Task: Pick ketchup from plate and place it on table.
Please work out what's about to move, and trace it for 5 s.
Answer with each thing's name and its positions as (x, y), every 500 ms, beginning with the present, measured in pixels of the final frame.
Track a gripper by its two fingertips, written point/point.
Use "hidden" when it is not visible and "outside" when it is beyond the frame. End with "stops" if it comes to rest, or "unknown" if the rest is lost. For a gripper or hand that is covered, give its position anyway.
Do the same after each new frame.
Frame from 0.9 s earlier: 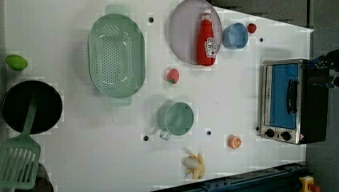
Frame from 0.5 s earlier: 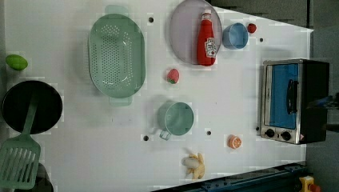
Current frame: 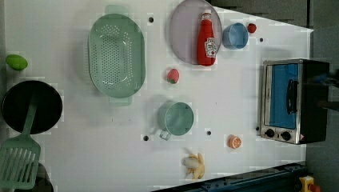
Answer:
red ketchup bottle: (207, 41) (207, 41) (207, 41) (207, 41) (207, 41) (207, 40) (208, 36) (224, 45) (280, 42) (292, 74) (262, 100)
black robot gripper: (308, 81)/(317, 104) (255, 65)/(270, 85) (223, 60)/(239, 73) (208, 53)/(224, 60) (202, 42)/(219, 45) (197, 41)/(216, 43) (195, 39)/(215, 41) (212, 47)/(230, 48) (264, 43)/(288, 44) (276, 74)/(301, 75) (248, 101)/(269, 102)

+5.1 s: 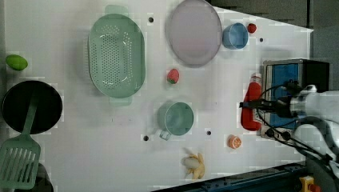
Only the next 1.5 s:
red ketchup bottle: (253, 104) (232, 108) (222, 110) (221, 110)
black robot gripper: (239, 105)/(259, 106) (222, 108)/(240, 110) (230, 99)/(247, 106) (286, 86)/(304, 105)

